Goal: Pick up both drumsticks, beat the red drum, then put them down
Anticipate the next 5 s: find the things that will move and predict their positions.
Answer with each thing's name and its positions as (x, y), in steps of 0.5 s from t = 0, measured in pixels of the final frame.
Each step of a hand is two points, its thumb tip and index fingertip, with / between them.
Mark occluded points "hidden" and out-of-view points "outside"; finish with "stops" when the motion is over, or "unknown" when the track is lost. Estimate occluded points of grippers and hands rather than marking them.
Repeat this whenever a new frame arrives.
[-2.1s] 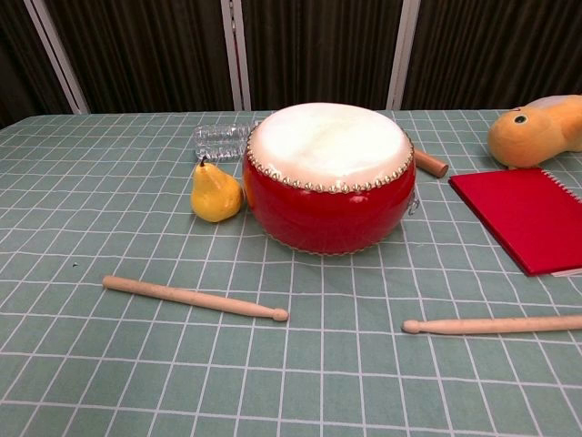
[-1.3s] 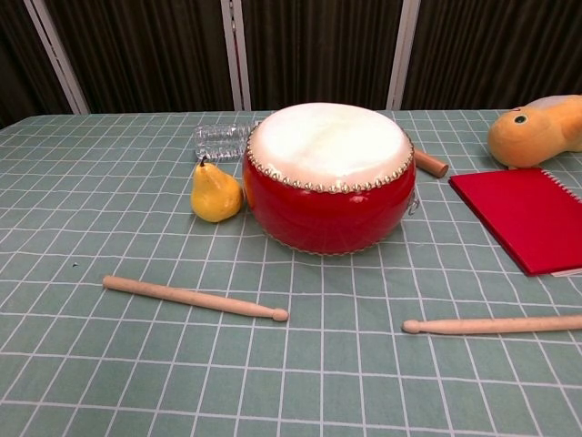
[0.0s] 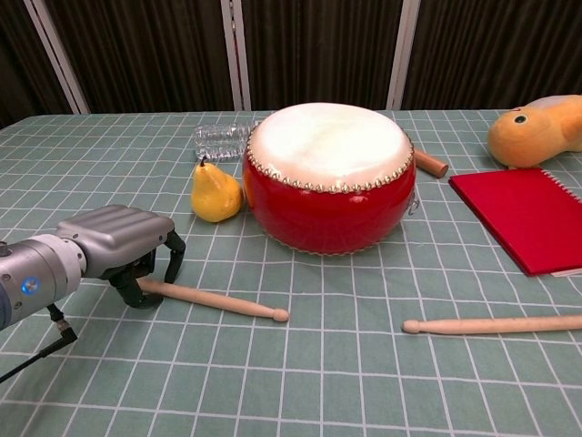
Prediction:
wooden drumstick: (195, 299) (196, 272) (119, 168) (81, 143) (74, 141) (76, 147) (71, 149) (69, 151) (82, 132) (117, 82) (153, 42)
wooden drumstick: (503, 325) (503, 325) (503, 325) (503, 325) (503, 325) (503, 325) (503, 325) (503, 313) (528, 213) (556, 82) (526, 67)
left robot hand: (160, 299)/(168, 283) (159, 274)/(165, 259) (81, 177)/(85, 159) (32, 158)/(34, 139) (25, 156)/(27, 137) (29, 161)/(31, 142) (24, 162)/(25, 143) (22, 163)/(23, 145) (36, 141)/(39, 122) (76, 93)/(80, 74) (119, 53)/(120, 34)
right robot hand: outside outside outside outside outside (580, 335)/(579, 301) (580, 336)/(570, 313) (580, 325)/(575, 306) outside outside outside

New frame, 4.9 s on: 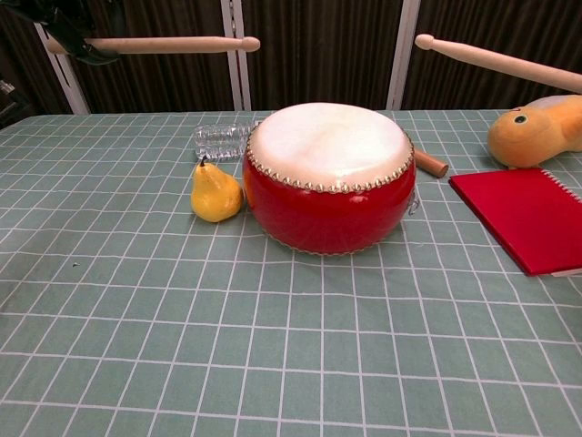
wooden drumstick: (152, 46) (162, 18) (157, 23) (166, 29) (245, 64) (214, 147) (233, 26) hidden (170, 0) (182, 0) (260, 18)
wooden drumstick: (529, 73) (501, 32) (488, 107) (511, 109) (545, 93) (562, 104) (540, 51) (472, 32) (465, 104) (494, 110) (538, 101)
left robot hand: (117, 56)/(119, 37) (127, 32)/(125, 13) (124, 37)/(123, 18) (133, 41)/(134, 22) (210, 78)/(212, 58) (182, 166)/(189, 150) (198, 37)/(203, 15) outside (133, 3)/(135, 0) (148, 7)/(151, 0) (225, 31)/(226, 14)
right robot hand: outside (557, 63)/(561, 42) (551, 125)/(551, 107) (576, 124)/(577, 105) outside outside outside (537, 61)/(543, 38) (529, 113)/(530, 92) (564, 112)/(563, 91) outside

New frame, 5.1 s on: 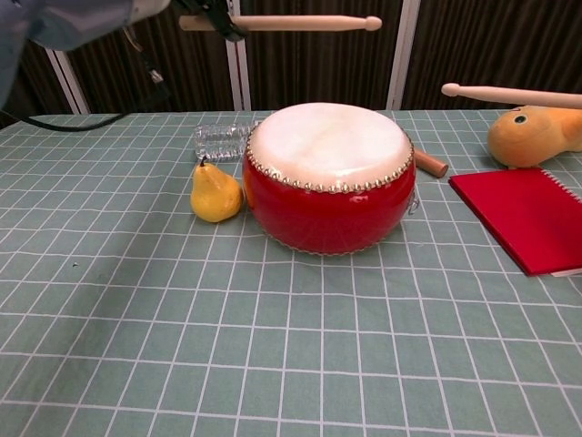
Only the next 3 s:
wooden drumstick: (279, 23) (248, 129) (255, 103) (227, 143) (188, 223) (198, 271) (192, 322)
wooden drumstick: (547, 98) (560, 109) (566, 126) (574, 195) (578, 274) (579, 306) (580, 353)
left robot hand: (244, 36)/(244, 17) (216, 147)/(221, 130) (218, 111)/(223, 93) (189, 150)/(193, 131) (153, 230)/(156, 213) (163, 266)/(170, 243) (151, 281)/(176, 233)

